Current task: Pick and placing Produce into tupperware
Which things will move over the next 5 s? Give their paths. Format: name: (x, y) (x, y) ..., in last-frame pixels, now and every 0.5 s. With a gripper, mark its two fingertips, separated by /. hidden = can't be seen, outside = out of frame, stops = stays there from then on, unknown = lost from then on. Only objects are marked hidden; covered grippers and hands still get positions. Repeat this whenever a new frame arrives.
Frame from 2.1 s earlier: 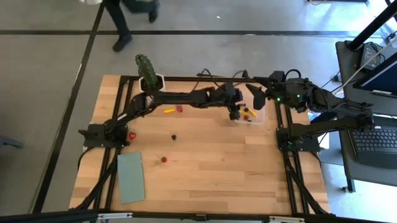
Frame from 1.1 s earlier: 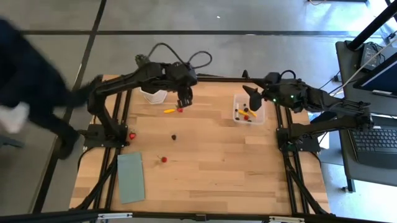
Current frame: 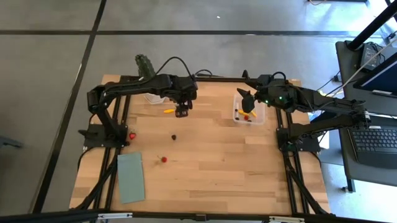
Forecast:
red strawberry: hidden hidden (179, 108) hidden hidden hidden hidden (221, 102) (238, 96) (246, 98) (243, 103)
robot's left gripper: (186, 96)/(187, 107) (185, 93)/(181, 103) (184, 99)/(180, 107) (184, 105)/(180, 113) (183, 106)/(178, 113) (182, 108)/(178, 114) (181, 109)/(179, 113) (203, 110)/(202, 114) (246, 86)/(246, 91) (248, 99)/(250, 103) (245, 104)/(246, 109)
robot's right gripper: (237, 89)/(245, 83) (237, 89)/(245, 83) (237, 89)/(245, 83) (237, 89)/(245, 83) (238, 90)/(245, 83) (238, 90)/(245, 83) (238, 90)/(245, 83) (238, 89)/(245, 83) (250, 82)/(257, 75) stops

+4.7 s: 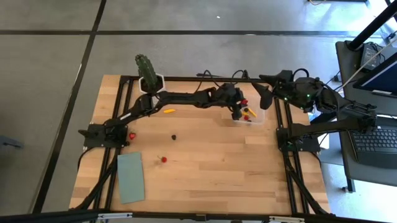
red strawberry: (244, 102) (243, 105) (243, 108) (243, 116) stops
robot's left gripper: (246, 100)/(247, 104) (246, 107)/(247, 111) (245, 105)/(246, 111) (243, 98)/(244, 104) (195, 101)/(194, 107) (180, 100)/(180, 104) (178, 100)/(178, 107) (177, 109)/(177, 118) (176, 129)/(173, 136) (175, 132)/(171, 137) (177, 132)/(173, 136)
robot's right gripper: (252, 83)/(259, 76) (252, 84)/(259, 77) (252, 84)/(259, 78) (252, 85)/(259, 79) (252, 85)/(259, 79) (251, 86)/(258, 79) (248, 87)/(255, 80) (248, 87)/(255, 80) (248, 87)/(255, 80) (246, 88)/(253, 81) (242, 90)/(249, 83)

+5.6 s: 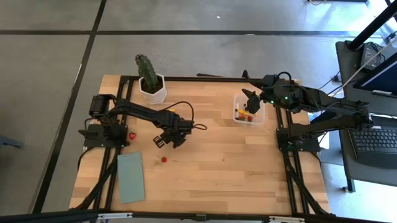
dark blackberry: hidden hidden hidden hidden hidden hidden hidden (238, 100) (244, 104) (244, 109) (240, 112)
robot's left gripper: (176, 135)/(171, 139) (179, 136)/(174, 139) (177, 138)/(173, 141) (176, 137)/(172, 140) (174, 136)/(170, 139) (174, 137)/(172, 139) (194, 127)/(192, 129) (237, 95)/(237, 99) (252, 105)/(252, 108) (247, 107)/(247, 111) (248, 103)/(249, 108)
robot's right gripper: (242, 90)/(250, 83) (242, 90)/(250, 83) (242, 90)/(250, 83) (242, 90)/(250, 83) (242, 90)/(250, 83) (242, 90)/(250, 83) (244, 89)/(251, 82) (251, 85)/(258, 79) (254, 84)/(261, 78) stops

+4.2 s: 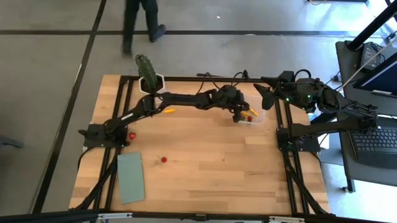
dark blackberry: (247, 107) (243, 110) (238, 114) stops
robot's left gripper: (249, 105)/(249, 108) (247, 106)/(248, 111) (243, 87)/(244, 93) (192, 72)/(193, 79) (172, 78)/(173, 85) (172, 80)/(175, 91) (174, 95)/(175, 104) (170, 102)/(171, 110) (172, 103)/(172, 110) (171, 108)/(171, 115) (170, 112)/(170, 116)

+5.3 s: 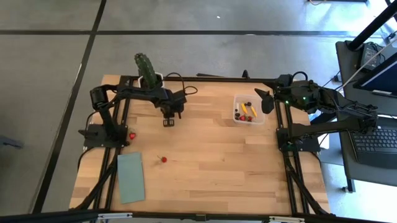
yellow baby corn: hidden hidden hidden hidden (242, 106) (246, 112) stops
robot's left gripper: (171, 115)/(171, 116) (196, 105)/(196, 105) (238, 82)/(238, 82) (249, 100)/(249, 100) (246, 111)/(246, 111) (246, 108)/(247, 111) (245, 90)/(246, 99) (202, 94)/(201, 106) (174, 135)/(173, 145) (166, 152)/(164, 160) (166, 155)/(164, 164)
robot's right gripper: (255, 90)/(262, 83) (255, 90)/(262, 83) (254, 88)/(261, 81) (254, 88)/(261, 81) (255, 88)/(261, 82) (255, 89)/(262, 82) (255, 89)/(262, 82) (255, 89)/(262, 82) (253, 88)/(259, 81) (251, 90)/(258, 82) (247, 92)/(253, 84)

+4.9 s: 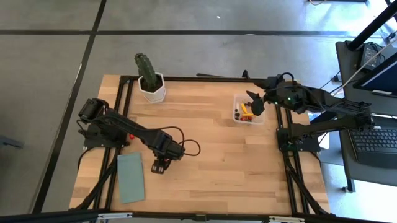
red cherry with stem: (164, 159) (164, 159) hidden hidden hidden hidden (228, 98) (245, 104) (245, 110) stops
robot's left gripper: (166, 155)/(164, 163) (166, 155)/(164, 163) (167, 156)/(165, 164) (166, 156)/(164, 164) (166, 158)/(165, 162) (181, 156)/(180, 159) (226, 102)/(225, 107) (249, 101)/(250, 105) (245, 110)/(246, 113) (245, 109)/(246, 113) (253, 106)/(254, 111)
robot's right gripper: (247, 92)/(254, 84) (247, 92)/(253, 84) (246, 92)/(253, 84) (246, 92)/(253, 84) (246, 92)/(253, 84) (246, 91)/(253, 83) (256, 83)/(263, 75) (262, 81)/(269, 73) stops

